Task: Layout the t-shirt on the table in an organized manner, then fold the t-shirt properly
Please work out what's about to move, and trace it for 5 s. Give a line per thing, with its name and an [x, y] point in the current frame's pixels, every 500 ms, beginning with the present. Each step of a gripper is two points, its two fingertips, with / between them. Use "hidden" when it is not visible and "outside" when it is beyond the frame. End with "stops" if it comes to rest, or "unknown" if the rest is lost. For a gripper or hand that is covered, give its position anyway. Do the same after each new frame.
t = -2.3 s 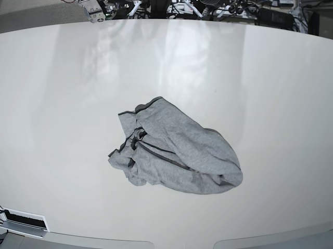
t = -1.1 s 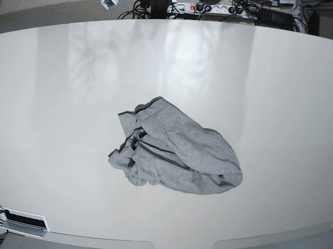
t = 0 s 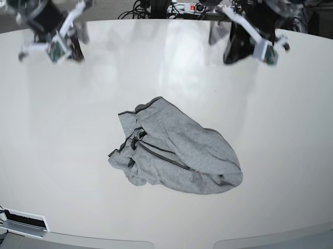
grey t-shirt: [177, 150] [177, 150] [178, 148] [180, 145] [186, 140] [191, 136] [193, 132] [194, 130] [194, 129] [196, 128] [198, 127]
robot's left gripper: [229, 53]/[229, 53] [232, 72]/[231, 72] [236, 83]/[235, 83] [232, 81]/[231, 81] [238, 85]/[227, 80] [242, 87]/[226, 79] [269, 92]/[253, 84] [292, 98]/[276, 93] [286, 96]/[270, 91] stops
robot's right gripper: [84, 61]/[83, 61] [131, 103]/[126, 107] [154, 121]/[144, 129] [202, 139]/[201, 141] [255, 76]/[254, 78] [250, 108]/[237, 135] [209, 104]/[194, 126] [211, 87]/[195, 108] [208, 87]/[191, 103] [224, 99]/[222, 103] [218, 94]/[214, 100]

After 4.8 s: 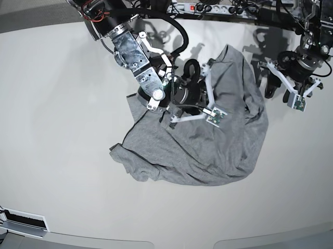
grey t-shirt: [198, 127] [198, 127] [198, 127] [198, 127] [196, 128] [173, 131] [150, 134] [128, 132] [131, 131] [131, 131] [141, 129]
robot's left gripper: [286, 96]/[270, 91] [286, 96]/[271, 91] [286, 96]/[271, 91] [286, 95]/[270, 90] [286, 92]/[270, 87] [269, 88]/[254, 82] [268, 87]/[252, 84] [258, 90]/[242, 88] [241, 100]/[226, 100] [219, 84]/[207, 82] [196, 72]/[196, 71]
robot's right gripper: [215, 100]/[213, 103] [218, 93]/[213, 100] [209, 104]/[208, 106] [222, 132]/[221, 133] [170, 181]/[168, 183] [92, 183]/[90, 184] [46, 181]/[44, 182] [36, 176]/[34, 176] [44, 163]/[42, 163] stops

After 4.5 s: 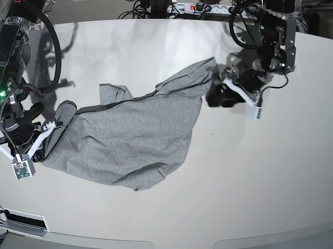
grey t-shirt: [131, 131] [141, 129] [150, 128] [163, 130] [182, 174] [181, 186] [181, 150] [187, 127] [186, 130] stops
robot's left gripper: [219, 84]/[207, 82] [196, 72]/[196, 71] [243, 102]/[242, 101] [300, 151]/[299, 151] outside outside [302, 141]/[302, 140] [297, 111]/[296, 110] [292, 114]/[292, 113] stops
robot's right gripper: [44, 162]/[43, 162] [44, 162]/[43, 162] [43, 163]/[41, 164] [52, 161]/[51, 162] [26, 233]/[24, 234] [18, 243]/[16, 244] [64, 128]/[63, 130] [78, 111]/[77, 112] [78, 124]/[60, 138] [66, 142]/[47, 152] [91, 92]/[73, 102]

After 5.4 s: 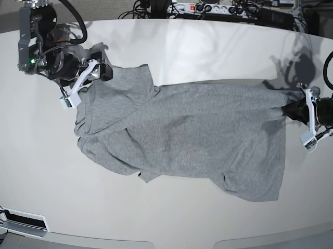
grey t-shirt: [185, 130] [185, 130] [185, 128] [185, 121] [186, 107] [187, 94] [189, 91] stops
robot's left gripper: [292, 114]/[292, 113] [293, 114]/[292, 113] [292, 114]/[292, 113] [278, 91]/[277, 90] [288, 92]/[287, 91] [296, 58]/[295, 57] [306, 53]/[300, 42] [319, 111]/[310, 95] [297, 122]/[285, 116] [294, 118]/[282, 114] [293, 120]/[281, 116]
robot's right gripper: [113, 78]/[95, 83] [105, 82]/[86, 85] [117, 76]/[116, 76] [111, 65]/[110, 66] [125, 5]/[124, 7] [125, 2]/[124, 3] outside/[117, 13] [100, 80]/[79, 107] [106, 163]/[92, 171] [108, 168]/[94, 169] [114, 156]/[99, 157]

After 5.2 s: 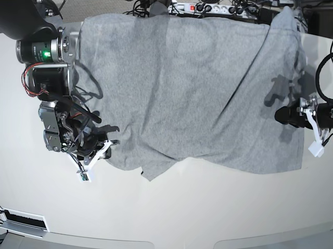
grey t-shirt: [189, 91] [184, 92] [178, 93] [175, 92] [175, 89] [176, 87] [176, 86] [176, 86] [176, 87] [178, 93] [178, 93]
robot's left gripper: [293, 120]/[281, 116] [293, 120]/[281, 116] [304, 138]/[289, 136] [278, 133]/[267, 134] [277, 106]/[270, 106] [308, 94]/[303, 95] [306, 143]/[304, 143] [261, 130]/[261, 130] [248, 122]/[248, 122] [266, 166]/[266, 166] [241, 149]/[241, 149]
robot's right gripper: [113, 157]/[106, 158] [79, 170]/[78, 170] [72, 144]/[71, 144] [75, 141]/[74, 141] [74, 134]/[73, 134] [61, 128]/[60, 128] [71, 152]/[67, 152] [97, 136]/[96, 136] [100, 123]/[99, 124] [79, 166]/[78, 166] [106, 157]/[105, 157]

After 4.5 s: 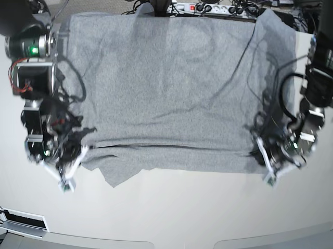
grey t-shirt: [178, 93] [178, 93] [178, 93] [176, 96] [174, 101] [174, 104] [174, 104] [169, 105] stops
robot's left gripper: [264, 161]/[264, 161] [242, 155]/[242, 155] [236, 98]/[236, 97] [230, 125]/[230, 125] [241, 140]/[241, 140] [265, 133]/[265, 133] [264, 115]/[264, 115] [264, 116]/[264, 116] [272, 138]/[272, 138] [298, 120]/[297, 120] [306, 91]/[306, 91]
robot's right gripper: [80, 161]/[79, 161] [106, 162]/[105, 162] [107, 103]/[106, 103] [95, 121]/[95, 121] [95, 152]/[94, 152] [97, 110]/[97, 110] [88, 92]/[88, 92] [72, 127]/[70, 128] [53, 86]/[45, 87] [57, 71]/[43, 69] [64, 70]/[53, 66]

